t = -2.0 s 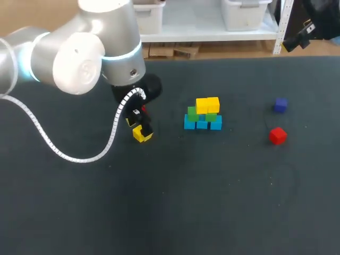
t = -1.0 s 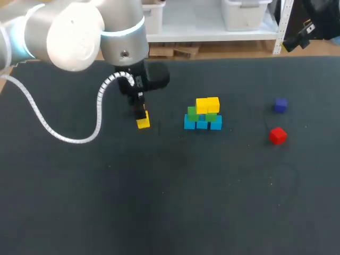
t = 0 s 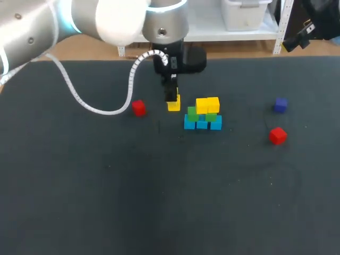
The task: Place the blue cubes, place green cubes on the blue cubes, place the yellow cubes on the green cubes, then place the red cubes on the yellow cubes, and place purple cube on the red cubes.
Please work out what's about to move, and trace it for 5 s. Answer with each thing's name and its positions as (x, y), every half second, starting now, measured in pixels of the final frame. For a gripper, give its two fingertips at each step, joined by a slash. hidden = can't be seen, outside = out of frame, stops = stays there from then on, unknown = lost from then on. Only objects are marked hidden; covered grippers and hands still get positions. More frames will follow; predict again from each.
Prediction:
yellow cube: (174, 103) (180, 104) (187, 105) (190, 105) stops
robot's left gripper: (174, 96)/(173, 104) (181, 97)/(181, 104) (186, 98)/(186, 104) (189, 100)/(189, 106) (191, 100)/(191, 106) (191, 101)/(191, 108) (190, 101)/(190, 108) (190, 100)/(191, 107) (190, 100)/(190, 107) (185, 87)/(188, 108) (154, 76)/(162, 96)

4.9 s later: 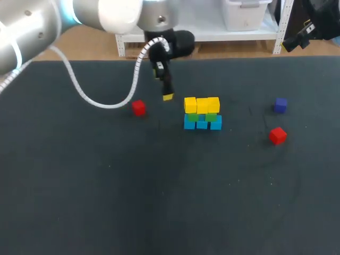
red cube: (139, 108) (139, 108) (139, 108) (139, 108) (139, 103) (141, 96) (144, 88) (156, 78) (174, 84) (186, 90) (193, 94)
robot's left gripper: (160, 77)/(167, 98) (136, 78)/(148, 98) (127, 83)/(136, 104) (131, 93)/(139, 113) (132, 101)/(139, 116) (135, 103)/(138, 109) (137, 76)/(139, 83) (150, 68)/(150, 76) (170, 76)/(170, 84) (183, 83)/(183, 90) (192, 88)/(192, 95)

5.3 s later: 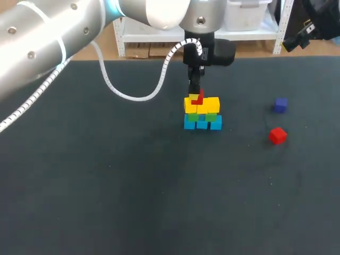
robot's left gripper: (194, 90)/(194, 97) (194, 88)/(194, 95) (194, 90)/(193, 97) (194, 89)/(194, 96) (194, 89)/(194, 97) (194, 85)/(194, 102) (183, 64)/(186, 85) (154, 47)/(163, 69) (109, 37)/(125, 57) (77, 33)/(99, 52) (46, 42)/(75, 55)

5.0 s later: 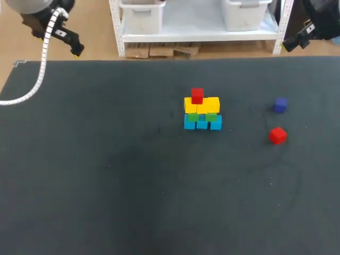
robot's left gripper: (46, 42)/(75, 55) (32, 40)/(66, 49) (27, 32)/(61, 40) stops
robot's right gripper: (284, 47)/(308, 27) (284, 47)/(308, 27) (284, 47)/(308, 27) (284, 47)/(308, 27) (284, 47)/(307, 27) (278, 63)/(299, 41) (279, 87)/(298, 63) (282, 119)/(299, 94) (271, 136)/(289, 116) (270, 141)/(289, 125) (275, 145)/(292, 133)

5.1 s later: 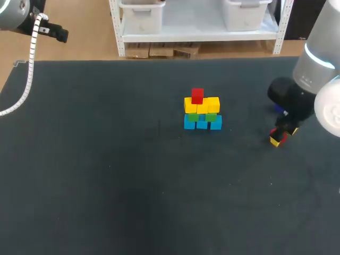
red cube: (278, 136) (276, 136) (274, 136) (268, 128) (257, 106) (245, 88) (227, 86) (219, 88) (213, 91) (211, 94) (210, 97)
robot's right gripper: (276, 144)/(290, 134) (275, 142)/(284, 135) (272, 141)/(281, 133) (268, 130)/(274, 124) (271, 101)/(273, 93) (247, 90)/(248, 82) (229, 88)/(228, 80) (220, 89)/(218, 82) (215, 92)/(213, 85) (213, 95)/(211, 88) (212, 99)/(210, 93)

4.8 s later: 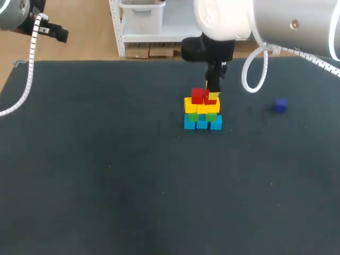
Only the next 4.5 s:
robot's right gripper: (213, 98)/(211, 92) (212, 100)/(210, 93) (211, 98)/(210, 91) (211, 99)/(209, 92) (211, 99)/(209, 92) (211, 97)/(209, 91) (211, 99)/(208, 90) (210, 98)/(208, 92) (210, 99)/(208, 90) (218, 92)/(216, 73)

